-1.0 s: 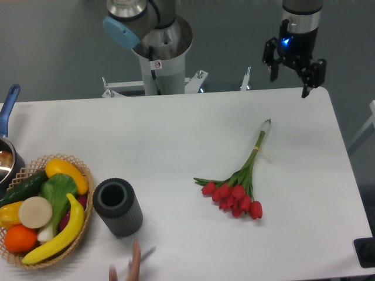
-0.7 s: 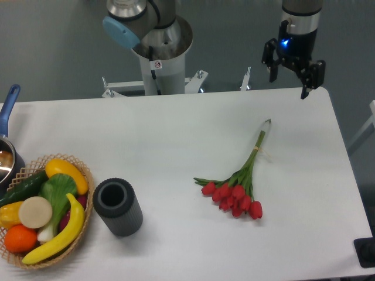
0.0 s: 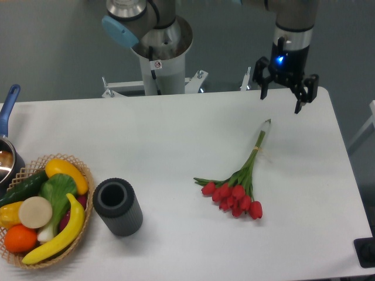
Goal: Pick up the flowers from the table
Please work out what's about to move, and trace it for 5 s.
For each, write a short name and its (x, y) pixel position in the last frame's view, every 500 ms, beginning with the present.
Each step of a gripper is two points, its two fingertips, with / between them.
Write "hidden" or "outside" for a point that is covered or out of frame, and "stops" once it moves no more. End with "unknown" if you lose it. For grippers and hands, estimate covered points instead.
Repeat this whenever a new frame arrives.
gripper: (297, 109)/(266, 97) (283, 131)/(250, 120) (273, 150)/(241, 139) (273, 163)/(242, 151) (264, 169)/(235, 156) (259, 170)/(232, 158) (259, 171)/(232, 159) (257, 172)/(231, 160) (253, 172)/(233, 163) (251, 172)/(236, 164) (250, 171)/(240, 167)

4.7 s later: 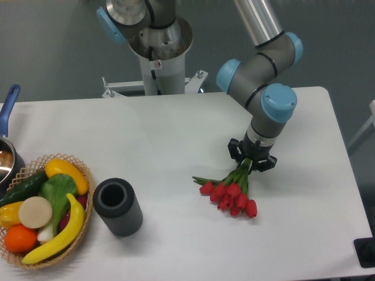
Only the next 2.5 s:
bunch of red tulips: (236, 183) (237, 183) (237, 181) (232, 177) (228, 166) (237, 157)
gripper: (251, 172)/(238, 166) (250, 171)/(241, 167) (254, 170)/(244, 165) (250, 163)/(238, 159) (242, 155)/(229, 151) (255, 147)/(241, 143)

